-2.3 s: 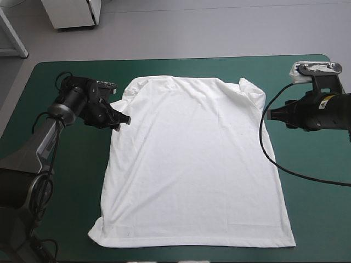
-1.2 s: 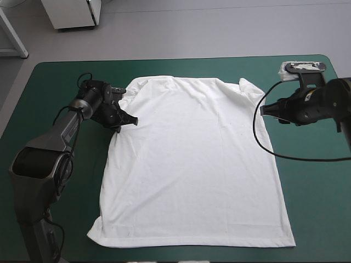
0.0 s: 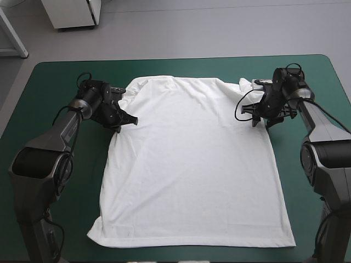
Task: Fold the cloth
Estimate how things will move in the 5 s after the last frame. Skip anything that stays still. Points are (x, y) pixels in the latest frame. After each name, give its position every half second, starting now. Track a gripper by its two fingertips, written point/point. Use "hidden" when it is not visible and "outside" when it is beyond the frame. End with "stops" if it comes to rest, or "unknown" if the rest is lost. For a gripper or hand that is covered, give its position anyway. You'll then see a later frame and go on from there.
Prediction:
white T-shirt: (192, 164) (192, 163) (186, 121) (190, 73) (188, 84) (187, 75) (189, 88) (190, 113) (191, 140) (191, 151) (190, 156)
left gripper: (116, 132)/(119, 133) (119, 126)/(122, 127) (112, 56)/(115, 57) (88, 11)/(91, 14) (95, 9)/(99, 12) (107, 24)/(111, 25) (114, 75)/(117, 76) (114, 132)/(117, 133) (106, 182)/(109, 183) (101, 189)/(108, 182) (98, 185)/(109, 168)
right gripper: (254, 127)/(268, 128) (256, 129)/(259, 129) (265, 67)/(268, 69) (286, 8)/(289, 11) (270, 8)/(273, 11) (259, 22)/(262, 25) (258, 73)/(260, 75) (258, 142)/(260, 143) (271, 187)/(273, 188) (273, 188)/(280, 189) (272, 178)/(285, 180)

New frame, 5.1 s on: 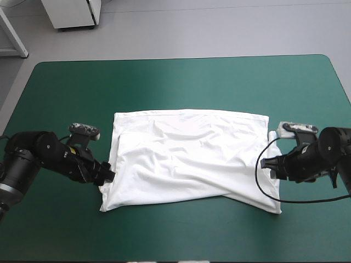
left gripper: (97, 184)/(109, 165) (99, 156)/(106, 137) (99, 154)/(107, 134) (99, 153)/(107, 133) (100, 152)/(107, 131) (100, 151)/(108, 130) (100, 151)/(108, 130) (100, 151)/(108, 131) (99, 162)/(108, 142) (100, 194)/(112, 181) (104, 208)/(112, 205)
right gripper: (272, 176)/(285, 179) (278, 145)/(292, 148) (274, 150)/(282, 151) (271, 150)/(275, 150) (261, 143)/(264, 143) (248, 150)/(250, 150) (241, 153)/(250, 153) (244, 147)/(259, 148) (261, 142)/(270, 152) (274, 144)/(278, 165) (278, 145)/(280, 168)

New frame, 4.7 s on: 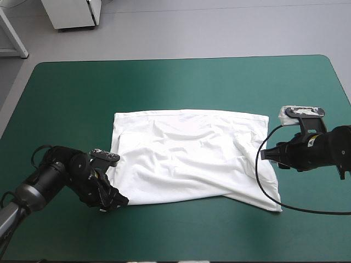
white T-shirt: (189, 157) (189, 157) (189, 157) (190, 157) (190, 156) (189, 150) (189, 144) (189, 135) (190, 129) (190, 126) (191, 126)
left gripper: (103, 212)/(115, 205) (104, 205)/(110, 205) (107, 205)/(112, 205) (109, 205)/(113, 205) (111, 199)/(115, 200) (112, 180)/(115, 180) (112, 160)/(115, 161) (114, 136)/(117, 136) (120, 115)/(123, 115) (126, 113)/(129, 114) (126, 116)/(139, 118)
right gripper: (277, 145)/(280, 168) (278, 145)/(281, 168) (274, 165)/(281, 180) (271, 186)/(281, 193) (268, 197)/(280, 198) (267, 177)/(275, 179) (266, 158)/(270, 159) (262, 131)/(264, 133) (257, 111)/(260, 112) (253, 112)/(256, 113) (245, 115)/(257, 117)

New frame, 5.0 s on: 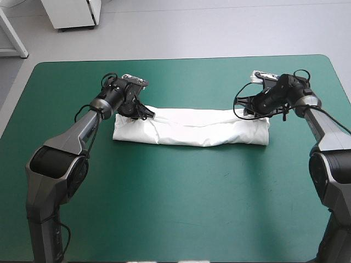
white T-shirt: (191, 126) (192, 126) (192, 126) (192, 126) (192, 126) (192, 126) (192, 126) (191, 126) (190, 127) (189, 123) (184, 117)
left gripper: (126, 116)/(139, 118) (122, 103)/(136, 107) (142, 105)/(155, 109) (174, 125)/(182, 128) (185, 133)/(189, 134) (186, 134)/(190, 134) (189, 135)/(192, 136) stops
right gripper: (245, 115)/(257, 117) (249, 102)/(263, 103) (257, 93)/(270, 95) (265, 92)/(277, 94) (263, 108)/(276, 111) (270, 114)/(285, 120) (262, 126)/(275, 134) (256, 130)/(264, 135) (252, 132)/(257, 134) (248, 120)/(251, 122) (230, 104)/(233, 106)

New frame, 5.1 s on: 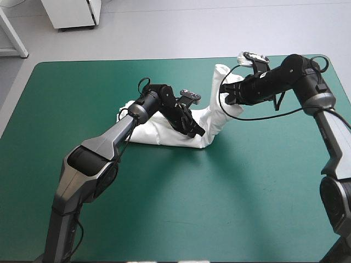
white T-shirt: (183, 116) (177, 112) (175, 113) (167, 118) (158, 124) (155, 125) stops
left gripper: (190, 136)/(193, 137) (190, 136)/(193, 137) (143, 117)/(149, 116) (103, 150)/(110, 137) (85, 196)/(88, 180) (95, 198)/(98, 182) (95, 198)/(98, 182) (95, 196)/(99, 180) (96, 194)/(99, 178) stops
right gripper: (225, 101)/(228, 103) (218, 92)/(220, 94) (214, 93)/(216, 96) (191, 102)/(194, 104) (155, 117)/(158, 118) (137, 123)/(144, 125) (149, 113)/(161, 111) (186, 119)/(200, 118) (192, 126)/(205, 126) (187, 133)/(198, 135) (188, 135)/(195, 137)

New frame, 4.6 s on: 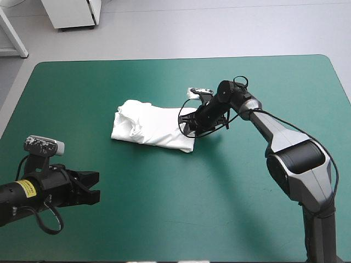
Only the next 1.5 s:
white T-shirt: (155, 125) (156, 126) (175, 125) (231, 115)
right gripper: (185, 134)/(197, 137) (188, 136)/(194, 137) (209, 132)/(212, 133) (266, 123)/(269, 123)

